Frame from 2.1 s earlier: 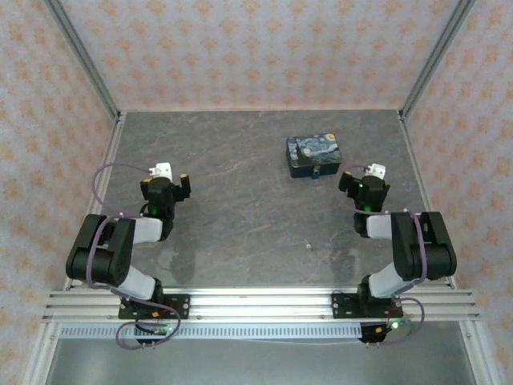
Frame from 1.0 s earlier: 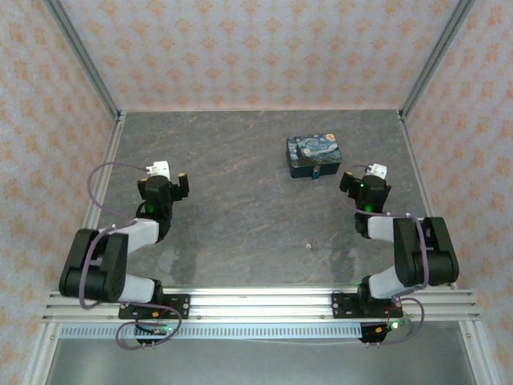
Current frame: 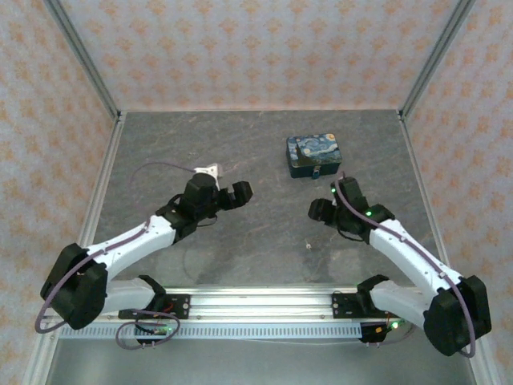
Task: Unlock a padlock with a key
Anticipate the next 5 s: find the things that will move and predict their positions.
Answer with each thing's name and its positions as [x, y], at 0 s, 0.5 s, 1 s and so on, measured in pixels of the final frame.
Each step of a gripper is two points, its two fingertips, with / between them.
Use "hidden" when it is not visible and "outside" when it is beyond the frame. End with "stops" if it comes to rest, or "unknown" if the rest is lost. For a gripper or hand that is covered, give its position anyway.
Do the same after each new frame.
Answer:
small silver key: [309, 246] hidden hidden hidden hidden hidden hidden [283, 197] [282, 196] [280, 194] [278, 193]
robot's left gripper: [228, 193]/[250, 188] [244, 203]/[266, 200] [245, 202]/[268, 198] [246, 202]/[268, 198] [244, 202]/[267, 198] [242, 202]/[265, 199] [243, 200]/[266, 196] [257, 184]/[274, 181] [269, 178]/[278, 178] [276, 183]/[283, 183] [280, 184]/[283, 184]
robot's right gripper: [305, 213]/[320, 215] [300, 241]/[311, 242] [299, 246]/[307, 247] [298, 246]/[305, 246] [298, 247]/[304, 247] [297, 247]/[298, 247] [295, 242]/[295, 242] [282, 213]/[282, 213] [277, 203]/[277, 203] stops

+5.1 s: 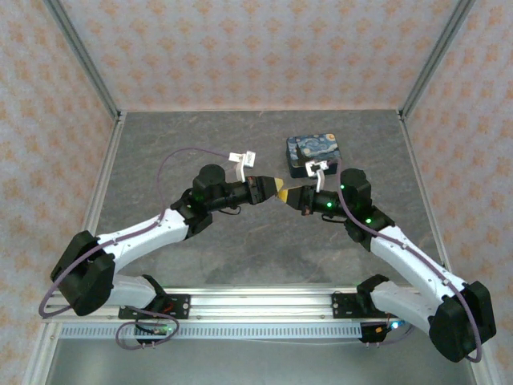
Starry Night tin box: [313, 156] [313, 156] [313, 156] [313, 156] [313, 156] [313, 156] [313, 156] [313, 156] [313, 156] [309, 159] [291, 171]
small silver key: [278, 192] [278, 191] [277, 188] [275, 189] [281, 190] [286, 191] [291, 192] hidden hidden hidden hidden
robot's left gripper: [280, 184]/[283, 185] [282, 184]/[282, 184] [281, 182]/[281, 182] [280, 181]/[281, 181] [279, 180]/[280, 180] [278, 183]/[278, 183] [266, 169]/[283, 171] [291, 157]/[313, 163] [302, 160]/[320, 169] [298, 163]/[315, 174] [276, 179]/[294, 191]
robot's right gripper: [277, 199]/[277, 199] [277, 196]/[277, 196] [277, 197]/[278, 193] [272, 198]/[273, 196] [275, 197]/[275, 197] [278, 197]/[278, 197] [293, 199]/[293, 199] [326, 206]/[326, 206] [329, 208]/[329, 208] [331, 210]/[331, 210] [332, 211]/[332, 211]

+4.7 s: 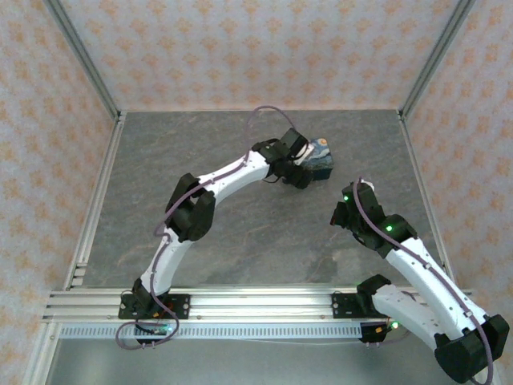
Starry Night tin box: [305, 160] [281, 177] [261, 188] stops
small silver key: hidden hidden hidden hidden [283, 196] [272, 187] [265, 182] stops
robot's left gripper: [290, 168]/[307, 181] [264, 188]/[282, 199] [240, 194]/[262, 202] [237, 190]/[260, 198] [227, 204]/[249, 207] [234, 213]/[251, 214] [240, 213]/[256, 215] [243, 214]/[258, 218] [247, 208]/[259, 212] [252, 208]/[261, 210] [255, 209]/[262, 210]
robot's right gripper: [332, 211]/[332, 211] [332, 212]/[332, 212] [328, 211]/[328, 211] [316, 208]/[316, 208] [280, 201]/[280, 201] [261, 186]/[261, 186] stops

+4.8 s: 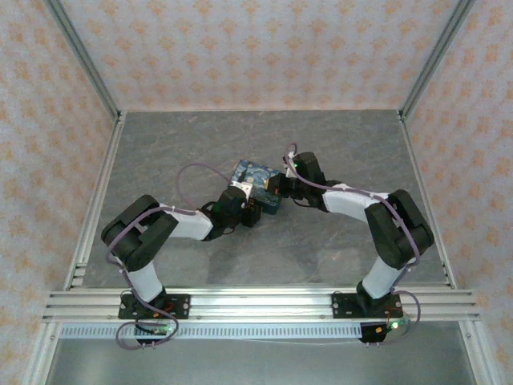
small silver key: [264, 183] [266, 180] [271, 189] [282, 216] [279, 215] [276, 213] [274, 210] [273, 208] [273, 207] stops
robot's left gripper: [254, 208]/[262, 211] [256, 209]/[262, 211] [260, 210]/[266, 211] [266, 206]/[272, 206] [267, 206]/[273, 205] stops
robot's right gripper: [260, 187]/[260, 187] [260, 187]/[260, 187] [268, 185]/[268, 185] [278, 223]/[278, 223] [274, 220]/[274, 220] [272, 221]/[272, 221] [272, 218]/[272, 218] [270, 216]/[270, 216] [270, 214]/[270, 214] stops

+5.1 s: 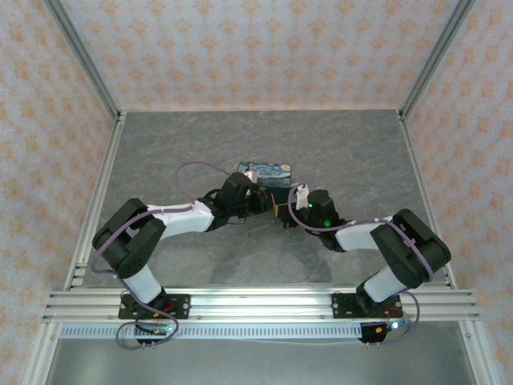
small silver key: [273, 203] [273, 201] [271, 200] [267, 199] [264, 199] [263, 199] [262, 198] [261, 198] stops
robot's left gripper: [269, 203]/[275, 202] [268, 202]/[275, 200] [269, 203]/[275, 202] [263, 199]/[271, 196] [242, 176]/[251, 172] [246, 172]/[255, 169] [248, 172]/[257, 170] [251, 174]/[260, 172] [253, 175]/[262, 173] [248, 179]/[258, 176] [232, 204]/[241, 195]
robot's right gripper: [270, 211]/[270, 211] [269, 208]/[269, 208] [267, 205]/[267, 205] [265, 205]/[265, 205] [263, 205]/[263, 205] [261, 206]/[261, 206] [261, 206]/[261, 206] [259, 206]/[259, 206] [256, 204]/[256, 204] stops

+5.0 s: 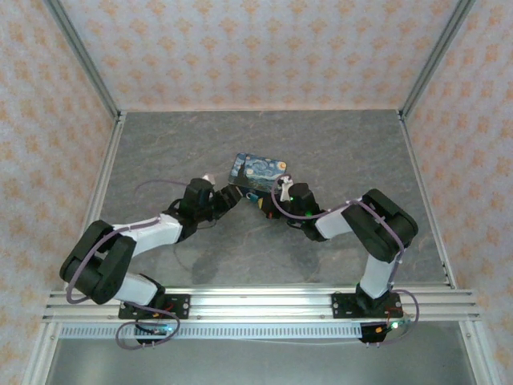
robot's left gripper: [232, 202]/[242, 194] [243, 208]/[249, 199] [250, 205]/[255, 198] [251, 205]/[256, 198] [252, 201]/[255, 198] [252, 201]/[253, 199] [251, 198]/[251, 197] [250, 201]/[251, 200] [251, 203]/[252, 202] stops
robot's right gripper: [254, 205]/[254, 205] [252, 207]/[252, 207] [251, 207]/[251, 207] [250, 208]/[250, 208] [250, 208]/[250, 208] [254, 204]/[261, 204] [269, 200]/[285, 186] [266, 224]/[274, 200] [259, 228]/[263, 207] [250, 220]/[253, 206] [248, 214]/[249, 208]

